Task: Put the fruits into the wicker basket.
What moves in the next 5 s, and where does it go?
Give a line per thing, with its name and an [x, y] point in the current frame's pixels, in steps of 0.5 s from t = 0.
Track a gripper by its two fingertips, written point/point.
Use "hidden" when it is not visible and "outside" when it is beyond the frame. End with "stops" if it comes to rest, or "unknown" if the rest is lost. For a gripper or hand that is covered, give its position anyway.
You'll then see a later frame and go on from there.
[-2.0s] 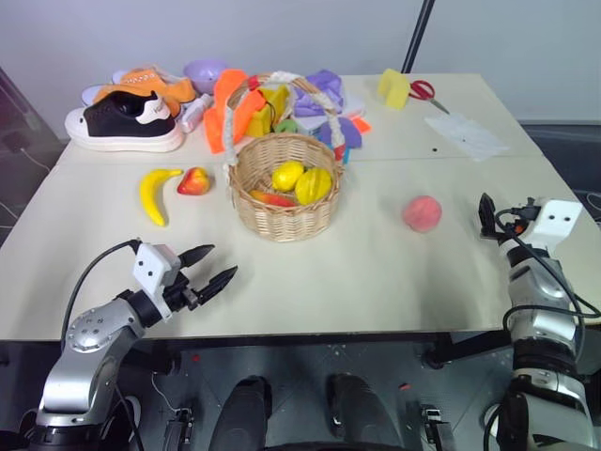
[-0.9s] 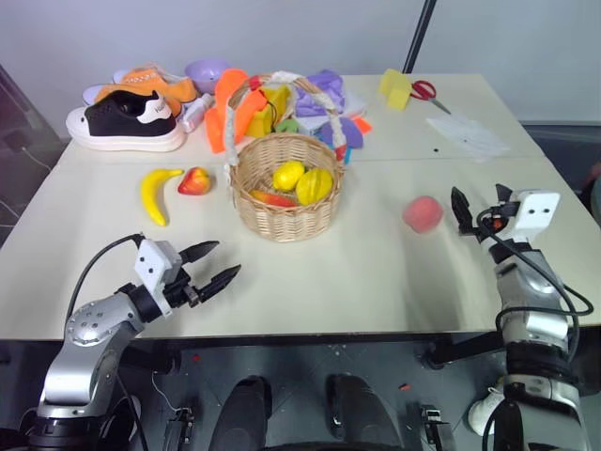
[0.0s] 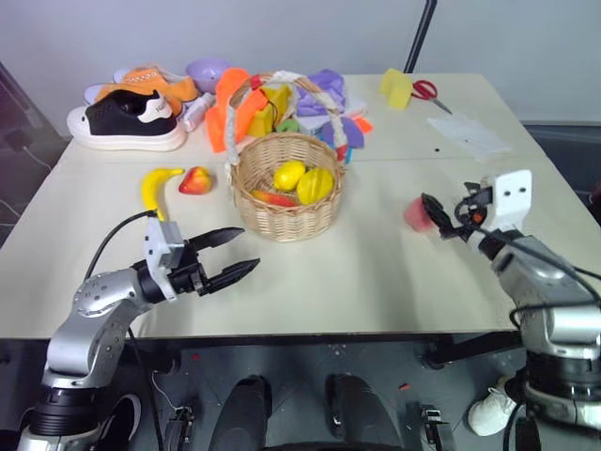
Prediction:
pink peach: [423, 213] [423, 213] [423, 213] [420, 204] [309, 156] [289, 173] [299, 191] stops
yellow banana: [152, 191] [152, 191] [152, 191] [152, 191] [152, 191] [152, 191] [152, 191] [152, 191] [152, 191] [153, 189] [115, 169]
left gripper: [245, 229]/[260, 259] [241, 239]/[258, 267] [240, 241]/[258, 268] [214, 229]/[235, 253] [203, 211]/[226, 234] [200, 216]/[225, 237] [170, 207]/[200, 223] [124, 196]/[160, 203] [121, 191]/[152, 191] [137, 198]/[160, 198] [104, 187]/[119, 184]
right gripper: [422, 194]/[465, 183] [403, 213]/[432, 193] [405, 216]/[429, 195] [398, 210]/[433, 192] [287, 166]/[324, 144] [278, 181]/[308, 150] [334, 223]/[356, 179] [336, 244]/[358, 198] [327, 247]/[349, 200] [326, 244]/[349, 199] [327, 241]/[351, 197]

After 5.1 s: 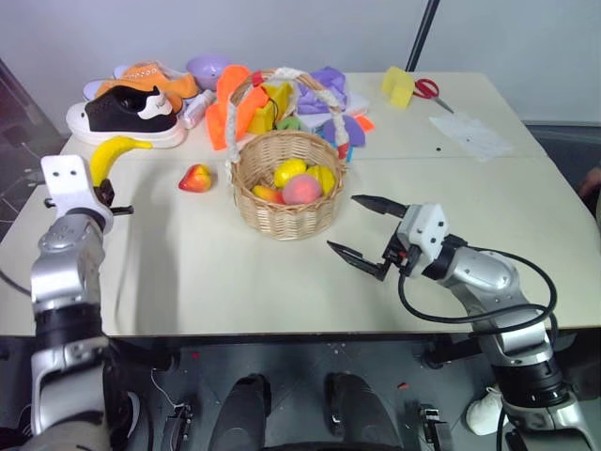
yellow banana: [105, 164] [222, 175] [266, 123] [292, 172] stops
red and yellow pear: [196, 179] [199, 179] [199, 179] [199, 179] [199, 179] [199, 179] [199, 179] [199, 178] [185, 178] [215, 170] [281, 157]
left gripper: [95, 183]/[108, 179] [201, 193]/[221, 196] [245, 146]/[265, 147] [243, 153]/[279, 160] [143, 205]/[180, 212] [135, 176]/[174, 179] [173, 158]/[204, 155] [189, 175]/[218, 177] [174, 172]/[204, 177] [202, 156]/[237, 161] [267, 130]/[307, 134]
right gripper: [327, 241]/[351, 196] [332, 222]/[360, 180] [332, 222]/[361, 182] [332, 221]/[362, 181] [329, 225]/[355, 183] [323, 225]/[350, 184] [320, 225]/[349, 185] [321, 225]/[350, 185] [325, 223]/[354, 183] [328, 219]/[358, 179] [330, 214]/[361, 176]

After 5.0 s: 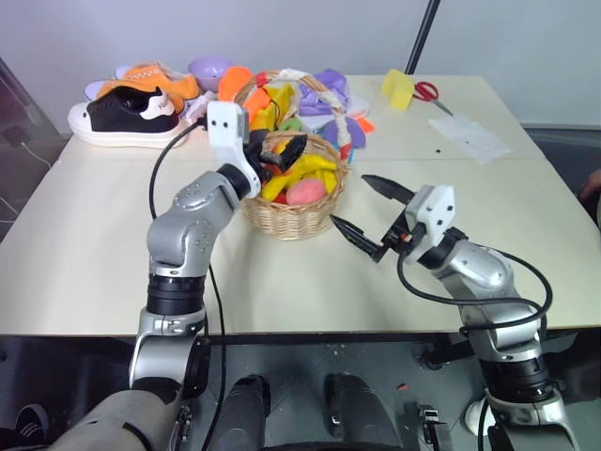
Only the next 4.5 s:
pink peach: [307, 195] [307, 195] [307, 195] [315, 193] [357, 184] [398, 176] [497, 194] [499, 208] [496, 210] [494, 210]
yellow banana: [292, 171] [288, 173] [288, 173] [297, 170] [343, 157] [388, 145] [497, 166] [503, 186] stops
red and yellow pear: [281, 157] [307, 160] [308, 160] [318, 158] [368, 150] [418, 142] [535, 171] [539, 194] [535, 198] [533, 197]
wicker basket: [290, 178] [290, 178] [290, 178] [300, 175] [347, 161] [393, 148] [506, 169] [511, 190] [509, 194] [508, 194]
left gripper: [267, 130]/[307, 134] [241, 158]/[277, 178] [177, 203]/[214, 225] [188, 202]/[223, 229] [206, 193]/[237, 221] [224, 184]/[252, 214] [279, 174]/[297, 210] [280, 182]/[297, 217] [253, 187]/[275, 216] [218, 184]/[246, 207]
right gripper: [330, 214]/[361, 176] [334, 214]/[366, 178] [340, 188]/[375, 158] [339, 142]/[376, 120] [396, 135]/[424, 124] [453, 128]/[471, 128] [575, 166]/[592, 169] [560, 188]/[596, 193] [480, 201]/[534, 195] [392, 215]/[437, 189]

